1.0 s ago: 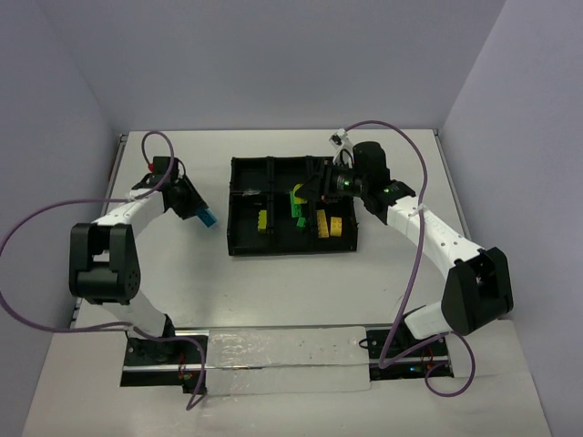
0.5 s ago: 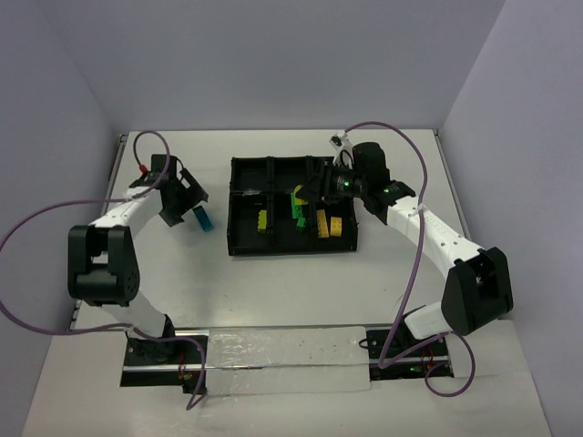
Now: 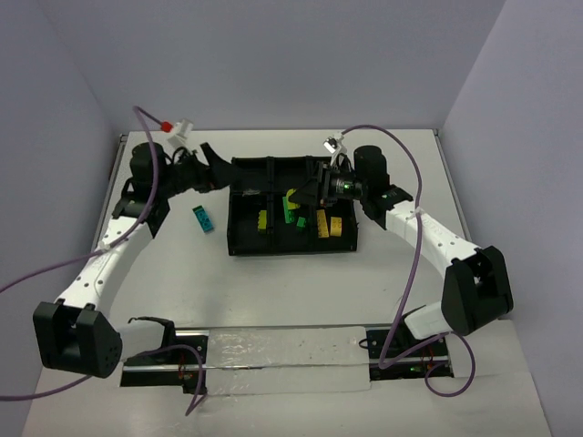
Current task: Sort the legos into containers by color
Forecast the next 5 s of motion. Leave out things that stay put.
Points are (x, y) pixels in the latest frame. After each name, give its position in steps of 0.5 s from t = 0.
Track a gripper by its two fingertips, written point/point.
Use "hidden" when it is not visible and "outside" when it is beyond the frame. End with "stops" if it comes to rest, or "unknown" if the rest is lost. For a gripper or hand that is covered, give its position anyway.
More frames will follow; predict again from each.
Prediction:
rounded lime brick: (292, 198) (288, 194) (284, 197) (304, 190) (324, 187) (337, 184) (288, 190) (258, 201) (240, 221) stops
long green brick: (288, 209) (283, 206) (280, 208) (273, 207) (283, 197) (290, 220) (285, 220) stops
robot's left gripper: (231, 175)/(246, 172) (277, 206)/(282, 211) (286, 211)/(288, 214) (280, 210)/(281, 212) (286, 201)/(290, 200) (279, 205)/(296, 200) (192, 178)/(210, 165) (177, 214)/(198, 197) (187, 223)/(206, 209) (196, 228)/(212, 217) (199, 223)/(206, 219)
robot's right gripper: (290, 198)/(295, 198) (285, 193)/(288, 193) (281, 196)/(284, 195) (302, 189)/(304, 189) (322, 185)/(328, 187) (335, 182)/(342, 184) (286, 191)/(295, 190) (252, 203)/(262, 202) (239, 208)/(260, 205) (250, 201)/(272, 197) (251, 202)/(274, 198)

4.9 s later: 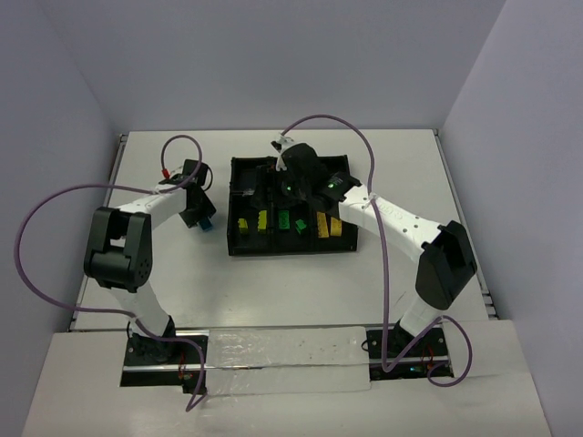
long teal brick: (203, 218) (211, 210) (240, 180) (249, 195) (251, 198) (251, 199) (241, 188) (240, 161) (238, 155) (251, 173) (248, 175)
small green brick: hidden hidden (243, 164) (257, 178) (259, 181) (261, 183) (291, 189) (296, 200) (302, 223) stops
robot's left gripper: (197, 224)/(208, 217) (200, 208)/(209, 204) (241, 178)/(244, 178) (252, 192)/(253, 195) (255, 195)/(255, 199) (255, 196)/(255, 200) (245, 185)/(246, 188) (239, 159)/(244, 156) (237, 157)/(243, 152) (239, 163)/(255, 152) (220, 159)/(241, 149)
robot's right gripper: (251, 202)/(274, 198) (254, 201)/(276, 197) (275, 190)/(291, 186) (269, 189)/(274, 181) (256, 185)/(258, 177) (260, 185)/(260, 182) (287, 188)/(292, 190) (290, 203)/(301, 203) (285, 204)/(309, 203) (297, 191)/(323, 191) (341, 182)/(372, 190)

